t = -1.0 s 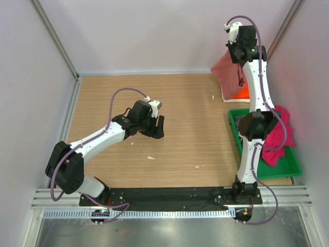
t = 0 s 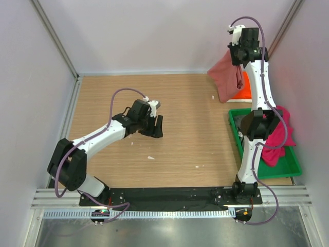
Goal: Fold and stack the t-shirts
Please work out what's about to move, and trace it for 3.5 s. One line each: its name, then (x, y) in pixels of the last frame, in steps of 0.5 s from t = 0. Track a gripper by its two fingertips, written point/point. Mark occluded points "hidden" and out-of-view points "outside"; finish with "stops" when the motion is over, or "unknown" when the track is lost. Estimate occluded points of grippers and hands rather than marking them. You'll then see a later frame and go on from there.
salmon pink t-shirt: (228, 78) (234, 83) (239, 85) (241, 84) (244, 84) stops
robot's left gripper: (152, 132)/(162, 135) (154, 132)/(163, 135) (155, 133)/(165, 135) (156, 133)/(166, 134) (158, 133)/(167, 135) (156, 134)/(165, 135) (150, 151)/(160, 149) (146, 152)/(145, 148)
robot's right gripper: (234, 60)/(235, 60) (243, 68)/(244, 68) (253, 72)/(254, 72) (257, 73)/(258, 73) (259, 75)/(261, 75) (256, 66)/(273, 65) (191, 79)/(207, 79) (197, 135)/(206, 144)

